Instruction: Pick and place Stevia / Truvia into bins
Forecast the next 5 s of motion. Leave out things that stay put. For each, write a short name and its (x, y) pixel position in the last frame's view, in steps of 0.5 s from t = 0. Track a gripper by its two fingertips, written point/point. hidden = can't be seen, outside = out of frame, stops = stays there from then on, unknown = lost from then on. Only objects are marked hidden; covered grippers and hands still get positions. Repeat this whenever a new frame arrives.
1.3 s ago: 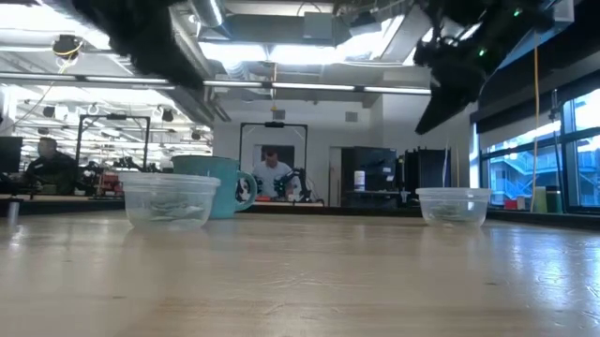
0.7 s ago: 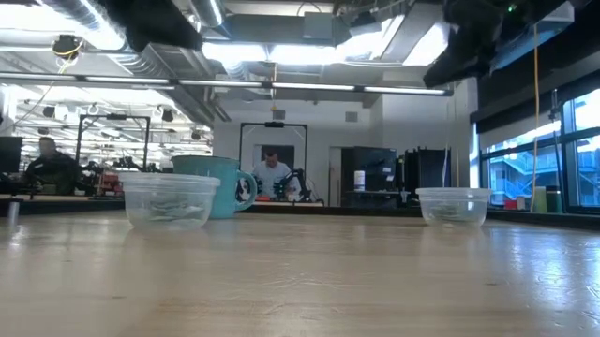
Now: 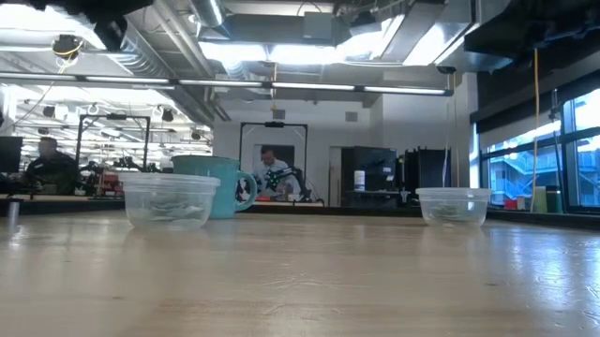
robot's left gripper: (153, 1)/outside (140, 27)/(137, 22) (148, 44)/(146, 40) (157, 64)/(155, 60) (160, 87)/(160, 83) (162, 94)/(162, 91) stops
robot's right gripper: (462, 41)/(461, 48) (482, 30)/(479, 38) (489, 29)/(488, 37) (470, 58)/(470, 65) (468, 65)/(468, 72) (469, 73)/(469, 80) (465, 84)/(466, 91) (457, 101)/(458, 107) stops

